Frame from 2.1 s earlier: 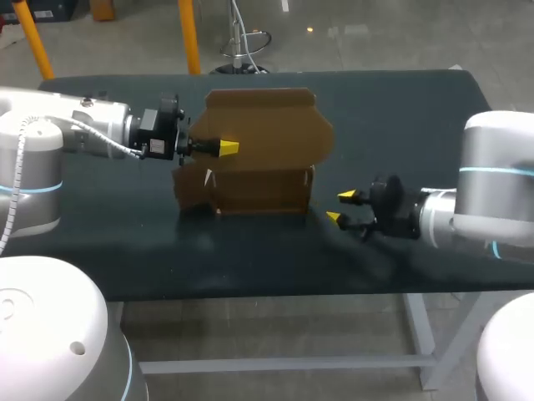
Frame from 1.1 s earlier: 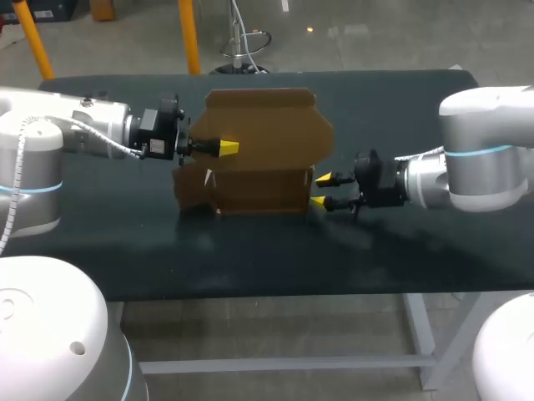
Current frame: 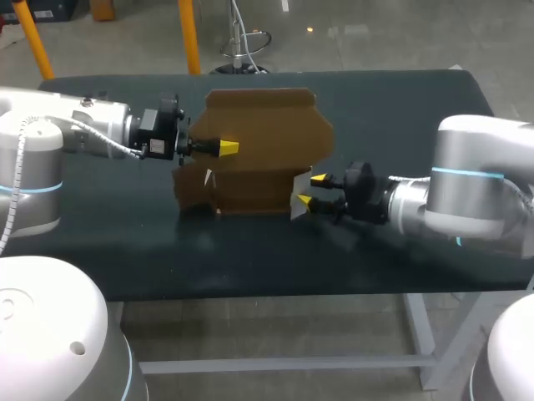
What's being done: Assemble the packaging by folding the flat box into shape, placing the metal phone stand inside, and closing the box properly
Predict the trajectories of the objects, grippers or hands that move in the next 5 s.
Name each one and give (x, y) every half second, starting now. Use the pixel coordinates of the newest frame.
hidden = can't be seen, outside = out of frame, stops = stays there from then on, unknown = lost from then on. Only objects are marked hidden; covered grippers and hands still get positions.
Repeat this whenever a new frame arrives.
cardboard box: (255, 155) (255, 155) (255, 154) (253, 154) (252, 154) (254, 157) (257, 160) (262, 165) (274, 175) (284, 177) (290, 168)
robot's left gripper: (230, 146) (231, 146) (230, 145) (229, 145) (229, 145) (228, 146) (229, 144) (225, 147) (220, 156) (205, 154) (190, 156)
robot's right gripper: (311, 189) (309, 186) (306, 183) (305, 181) (304, 178) (304, 177) (311, 176) (312, 181) (320, 179) (323, 183) (321, 179)

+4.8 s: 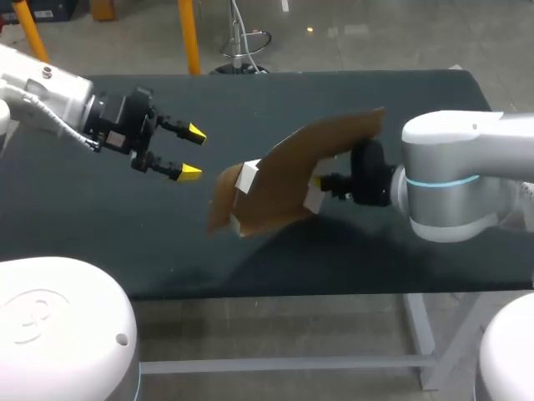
cardboard box: (290, 173) (292, 162) (294, 150) (296, 140) (291, 138) (280, 144) (267, 154) (269, 161) (270, 171) (269, 182) (265, 186)
robot's left gripper: (195, 153) (184, 154) (186, 153) (186, 152) (181, 155) (179, 153) (175, 158) (171, 159) stops
robot's right gripper: (322, 181) (324, 180) (326, 177) (338, 179) (340, 187) (334, 186) (329, 193) (335, 199) (332, 207) (329, 216) (326, 216)

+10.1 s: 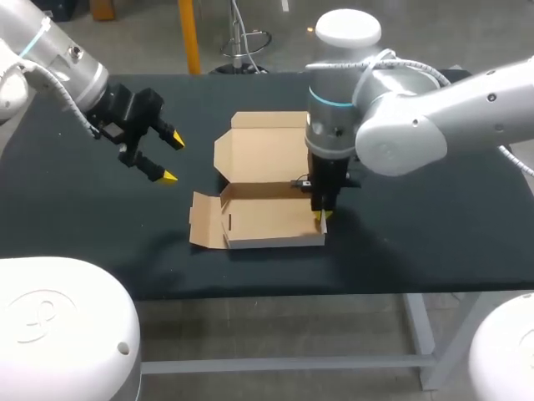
robot's left gripper: (172, 160) (169, 177) (173, 186) (162, 185) (173, 196) (184, 212) (197, 214) (207, 206) (219, 201) (204, 199) (172, 206)

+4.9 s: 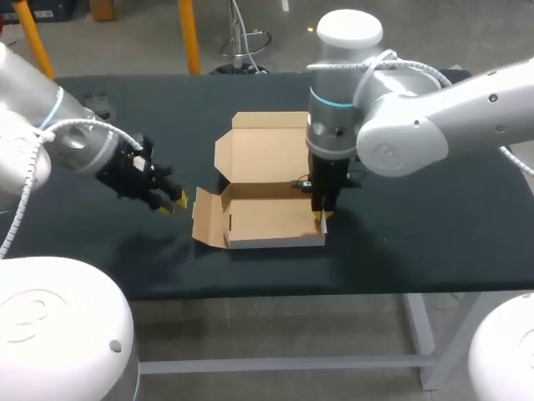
robot's left gripper: (175, 204) (170, 215) (178, 221) (191, 220) (199, 213) (208, 211) (214, 210) (220, 211) (226, 210) (229, 210) (233, 209)

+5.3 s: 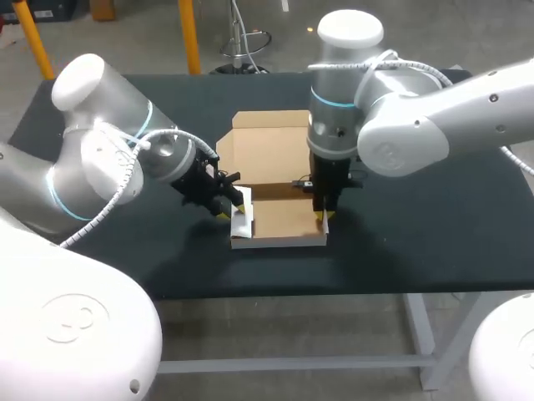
cardboard box: (276, 179) (276, 179) (276, 179) (276, 178) (274, 178) (273, 178) (268, 177) (263, 176) (259, 177) stops
robot's left gripper: (233, 209) (233, 211) (231, 212) (231, 213) (231, 213) (231, 212) (227, 212) (221, 211) (217, 211) (211, 213) (217, 211)
robot's right gripper: (326, 214) (326, 214) (326, 214) (326, 214) (322, 211) (326, 208) (343, 202) (370, 205) (379, 208) (386, 211) (391, 214)

